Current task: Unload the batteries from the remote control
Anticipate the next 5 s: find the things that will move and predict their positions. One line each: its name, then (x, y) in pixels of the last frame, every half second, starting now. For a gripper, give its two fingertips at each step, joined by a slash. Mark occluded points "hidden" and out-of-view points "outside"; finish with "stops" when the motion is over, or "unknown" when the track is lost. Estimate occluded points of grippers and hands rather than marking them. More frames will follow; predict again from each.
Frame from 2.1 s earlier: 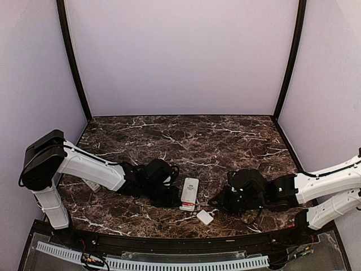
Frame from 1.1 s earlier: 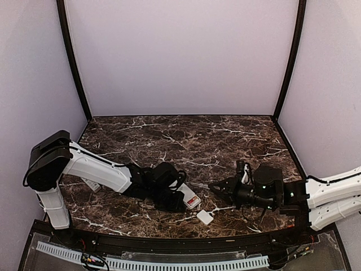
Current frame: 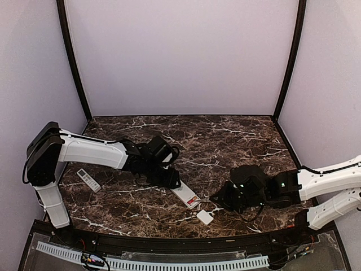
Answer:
thin clear-handled screwdriver: (209, 200) (209, 201) (209, 202) (209, 201) (209, 201) (210, 201) (211, 201) (209, 200) (202, 195) (206, 198) (208, 199)
robot's left gripper: (168, 183)/(180, 185) (166, 183)/(178, 186) (167, 182)/(179, 185) (168, 185)/(178, 187) (169, 184)/(177, 186) (169, 185)/(176, 185) (171, 197)/(177, 198) (165, 193)/(174, 194) (160, 191)/(169, 191) (158, 191)/(167, 191) (159, 187)/(173, 187)
robot's right gripper: (211, 198)/(213, 200) (208, 200)/(210, 201) (207, 200)/(209, 201) (211, 200)/(212, 202) (211, 199)/(213, 201) (213, 200)/(214, 202) (213, 200)/(214, 202) (215, 199)/(216, 201) (208, 195)/(209, 196) (206, 193)/(207, 194) (210, 198)/(212, 199)

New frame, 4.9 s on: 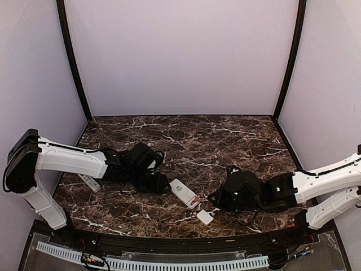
red battery: (195, 200) (195, 200) (195, 200) (195, 200) (195, 200) (196, 199) (197, 197) (198, 194) (199, 189) (201, 185) (201, 185)
thin clear-handled screwdriver: (208, 199) (208, 200) (208, 200) (208, 201) (208, 201) (207, 201) (207, 200) (208, 197) (208, 194) (206, 188) (211, 182)
robot's left gripper: (157, 189)/(170, 189) (164, 183)/(177, 183) (162, 185)/(176, 186) (163, 185)/(176, 187) (163, 185)/(176, 187) (163, 185)/(176, 187) (163, 185)/(176, 187) (164, 185)/(176, 187) (164, 185)/(176, 187) (164, 185)/(177, 187) (157, 166)/(172, 168)
robot's right gripper: (209, 197)/(211, 198) (208, 199)/(210, 200) (201, 199)/(204, 200) (202, 200)/(204, 200) (203, 200)/(206, 200) (201, 200)/(203, 200) (206, 198)/(209, 198) (207, 197)/(210, 198) (207, 191)/(210, 191) (206, 187)/(209, 188) (211, 174)/(213, 174)

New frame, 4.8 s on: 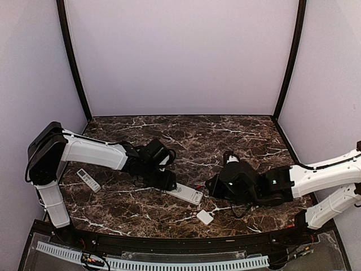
thin clear-handled screwdriver: (206, 185) (218, 178) (225, 185) (217, 190) (216, 193) (223, 196) (227, 196) stops
robot's left gripper: (162, 184)/(175, 186) (126, 154)/(141, 151) (86, 166)/(98, 157) (85, 170)/(97, 160) (86, 173)/(98, 163) (84, 170)/(96, 160) (83, 169)/(95, 158) (82, 167)/(93, 156) (79, 173)/(91, 162) (80, 176)/(90, 166) (80, 179)/(89, 171)
robot's right gripper: (207, 182)/(209, 183) (220, 177)/(222, 177) (227, 182)/(229, 183) (220, 189)/(222, 190) (216, 190)/(225, 196) (223, 189)/(238, 196) (226, 195)/(248, 195) (223, 184)/(244, 180) (220, 174)/(235, 176) (206, 178)/(224, 180) (205, 175)/(222, 178)

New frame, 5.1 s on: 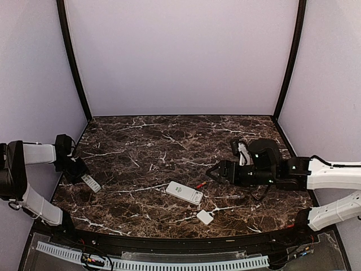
slim white remote control with QR code: (89, 180) (89, 181) (90, 182) (95, 182) (94, 180) (93, 169) (118, 140) (146, 134) (157, 125) (164, 126) (182, 137)
narrow white battery cover: hidden hidden hidden hidden hidden hidden hidden hidden (163, 146) (170, 147) (187, 154)
robot's left gripper: (81, 180)/(89, 173) (82, 178)/(88, 171) (83, 176)/(88, 171) (89, 176)/(95, 172) (88, 178)/(96, 174) (88, 165)/(94, 161) (116, 129)/(117, 126) (155, 120)/(151, 119) (160, 107)/(154, 107) (163, 106)/(156, 106) (147, 118)/(151, 111)
robot's right gripper: (207, 172)/(224, 176) (216, 170)/(233, 175) (221, 168)/(237, 174) (219, 172)/(236, 177) (213, 175)/(230, 179) (204, 173)/(220, 175) (191, 150)/(202, 153) (169, 146)/(178, 144) (157, 157)/(165, 150) (163, 154)/(166, 151) (183, 160)/(190, 158)

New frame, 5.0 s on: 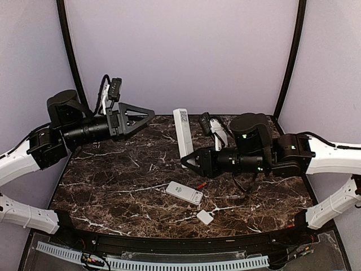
slim white remote control with QR code: (184, 138) (174, 150) (170, 150) (169, 152) (168, 152) (167, 151) (168, 150) (162, 139) (160, 134) (162, 135) (163, 135)
narrow white battery cover: (188, 155) (179, 165) (175, 164) (174, 166) (174, 166) (174, 166) (175, 165) (172, 153) (171, 148) (172, 150) (173, 150)
robot's left gripper: (149, 121)/(153, 114) (165, 148)/(175, 140) (168, 148)/(174, 143) (168, 148)/(172, 144) (168, 148)/(171, 146) (166, 146)/(168, 143) (167, 142)/(167, 141) (159, 127)/(158, 126) stops
robot's right gripper: (183, 161)/(190, 159) (175, 172)/(183, 169) (171, 172)/(179, 169) (171, 174)/(179, 170) (171, 174)/(180, 170) (172, 167)/(194, 160) (181, 156)/(195, 158) (176, 149)/(185, 153) (171, 143)/(180, 147) (166, 147)/(173, 149) (169, 146)/(171, 146)

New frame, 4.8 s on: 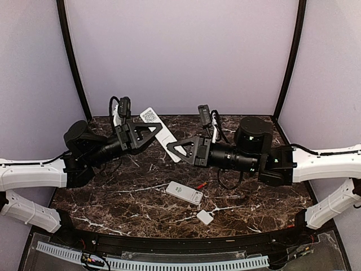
slim white remote control with QR code: (162, 135) (164, 135) (166, 136) (165, 137) (164, 137) (164, 137) (161, 138) (159, 137) (152, 141) (146, 147) (142, 170)
narrow white battery cover: (173, 150) (175, 151) (177, 152) (180, 155) (182, 156) (183, 158) (185, 159) (186, 158) (188, 160) (192, 161) (206, 168)
robot's left gripper: (162, 127)/(161, 125) (162, 125)/(161, 124) (164, 128)/(163, 125) (164, 130)/(163, 127) (163, 129)/(163, 126) (163, 131)/(163, 128) (160, 132)/(160, 129) (156, 129)/(156, 127) (152, 129)/(152, 127) (141, 134)/(142, 131) (140, 167)/(142, 165)
robot's right gripper: (168, 147)/(171, 148) (170, 146)/(172, 147) (172, 149)/(174, 149) (175, 152)/(178, 154) (175, 154)/(180, 155) (176, 156)/(181, 157) (177, 158)/(181, 159) (176, 157)/(179, 158) (178, 159)/(178, 159) (183, 162)/(184, 163) (203, 165)/(204, 165)

